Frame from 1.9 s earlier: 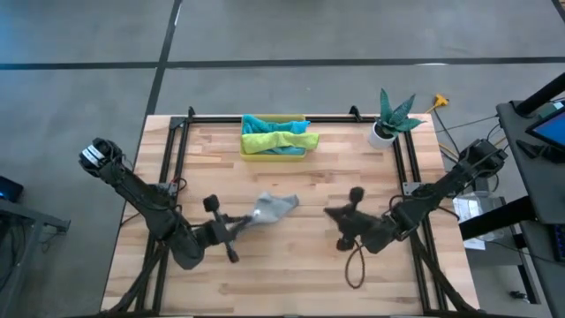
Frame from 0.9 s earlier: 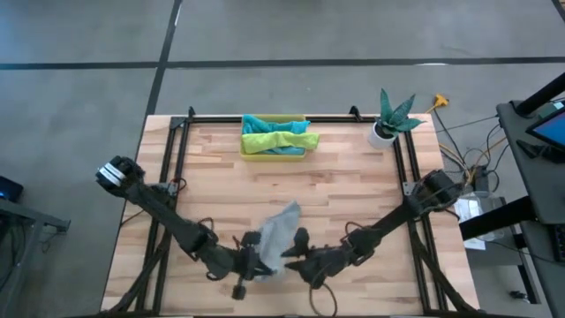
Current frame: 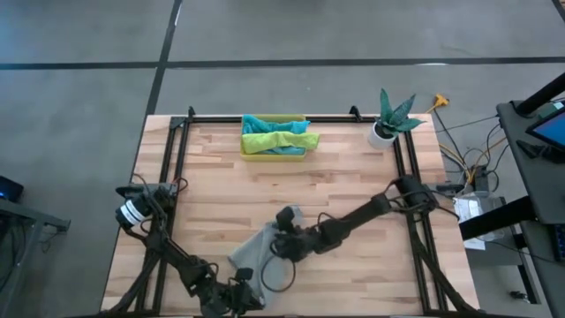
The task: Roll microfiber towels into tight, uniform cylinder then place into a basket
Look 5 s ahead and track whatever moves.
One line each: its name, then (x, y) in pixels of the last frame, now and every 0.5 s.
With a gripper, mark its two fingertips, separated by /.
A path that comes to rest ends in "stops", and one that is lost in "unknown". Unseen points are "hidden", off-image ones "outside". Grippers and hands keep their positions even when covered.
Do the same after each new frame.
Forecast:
gray microfiber towel: (265, 255) (265, 255) (265, 255) (265, 255) (267, 253) (280, 255) (287, 238) (285, 207) (276, 215) (278, 245) (280, 261)
robot's left gripper: (263, 309)/(263, 309) (263, 307)/(263, 307) (263, 307)/(263, 307) (263, 307)/(263, 307) (263, 306)/(263, 306) (258, 280)/(258, 280) (246, 238)/(246, 238) (242, 212)/(242, 212) (248, 223)/(248, 223) (262, 283)/(262, 283) (257, 312)/(257, 312)
robot's right gripper: (275, 235)/(272, 227) (276, 235)/(273, 226) (271, 235)/(269, 228) (271, 232)/(271, 232) (288, 219)/(288, 219) (316, 236)/(316, 236) (328, 227)/(328, 227) (322, 180)/(322, 180) (323, 191)/(324, 191) (335, 243)/(335, 243) (335, 255)/(335, 255)

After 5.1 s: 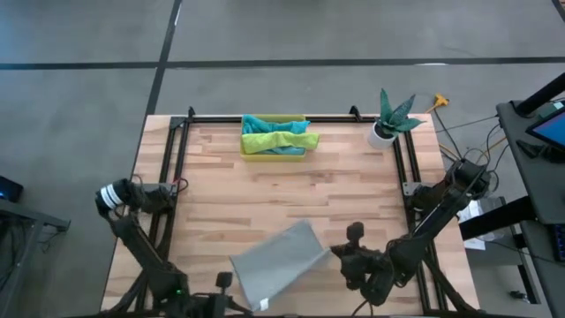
gray microfiber towel: (279, 262) (282, 265) (280, 261) (280, 257) (281, 254) (281, 254) (281, 254) stops
robot's left gripper: (253, 316)/(253, 316) (249, 306)/(249, 306) (247, 299)/(247, 299) (242, 282)/(242, 282) (241, 276)/(241, 276) (241, 280)/(241, 280) (241, 285)/(241, 285) (237, 275)/(237, 275) (238, 273)/(238, 273) (242, 269)/(243, 273) (244, 260)/(247, 271)
robot's right gripper: (331, 249)/(331, 249) (336, 269)/(336, 269) (317, 234)/(317, 233) (314, 220)/(314, 220) (312, 215)/(312, 215) (311, 212)/(311, 212) (310, 213)/(310, 213) (308, 207)/(308, 207) (311, 207)/(311, 204) (308, 210)/(310, 200) (310, 225)/(310, 214)

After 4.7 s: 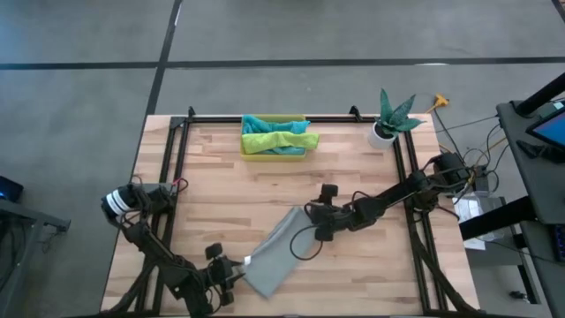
gray microfiber towel: (282, 251) (283, 249) (284, 248) (284, 248) (284, 248) (284, 248) (285, 248) (285, 246) (287, 246) (291, 245) (295, 243)
robot's left gripper: (243, 264)/(245, 272) (244, 261)/(247, 272) (242, 261)/(245, 273) (262, 282)/(262, 295) (266, 290)/(264, 302) (272, 291)/(270, 303) (272, 280)/(271, 291) (272, 276)/(272, 287) (270, 280)/(270, 282) (268, 288)/(268, 288) (266, 286)/(266, 287)
robot's right gripper: (309, 212)/(310, 201) (311, 224)/(312, 213) (318, 225)/(318, 214) (330, 242)/(327, 233) (329, 235)/(327, 227) (329, 234)/(327, 229) (327, 232)/(326, 226) (327, 231)/(326, 226) (327, 232)/(327, 232) (326, 226)/(326, 226) (336, 224)/(336, 224)

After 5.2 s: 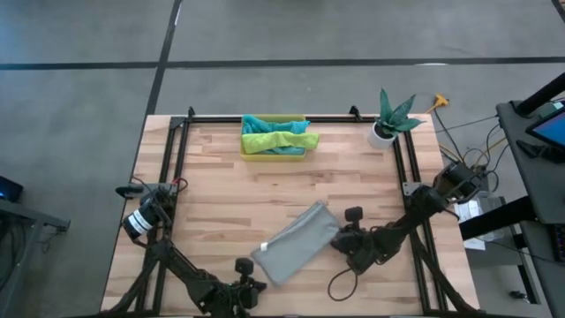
gray microfiber towel: (297, 243) (295, 247) (293, 251) (293, 251) (293, 251) (293, 251) (294, 253) (294, 254) (295, 255) (297, 257) (298, 259)
robot's left gripper: (266, 283)/(266, 284) (266, 286)/(266, 286) (257, 295)/(257, 295) (263, 288)/(261, 294) (266, 281)/(262, 287) (264, 274)/(260, 279) (268, 275)/(264, 280) (269, 277)/(265, 283) (265, 287)/(265, 287) (262, 285)/(262, 285) (258, 277)/(258, 277)
robot's right gripper: (340, 231)/(340, 231) (338, 248)/(338, 248) (338, 250)/(338, 250) (338, 249)/(338, 249) (338, 249)/(338, 249) (338, 249)/(338, 249) (338, 249)/(338, 249) (339, 251)/(339, 251) (346, 264)/(346, 264) (346, 273)/(346, 273) (348, 272)/(348, 271)

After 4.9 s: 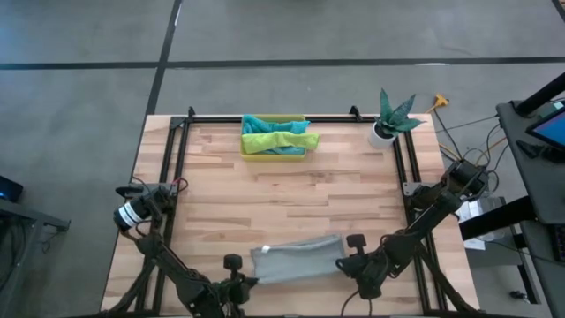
robot's left gripper: (259, 280)/(259, 280) (253, 269)/(253, 269) (258, 305)/(258, 305) (270, 301)/(270, 301) (270, 285)/(270, 285) (271, 284)/(271, 284) (256, 290)/(256, 290) (262, 275)/(258, 280) (259, 274)/(254, 278) (262, 275)/(258, 279) (262, 283)/(260, 284)

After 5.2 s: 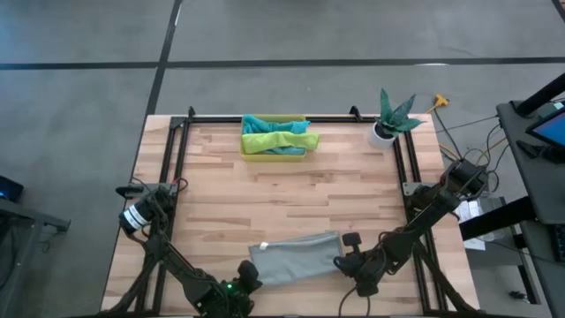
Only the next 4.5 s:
robot's left gripper: (261, 283)/(261, 284) (262, 283)/(262, 283) (266, 285)/(266, 285) (261, 273)/(261, 273) (257, 266)/(257, 266) stops
robot's right gripper: (342, 268)/(342, 268) (348, 282)/(348, 282) (349, 282)/(349, 282) (344, 273)/(344, 273) (345, 259)/(345, 259) (342, 262)/(342, 262) (344, 264)/(344, 263) (349, 268)/(347, 258) (339, 271)/(337, 258) (321, 267)/(320, 265)

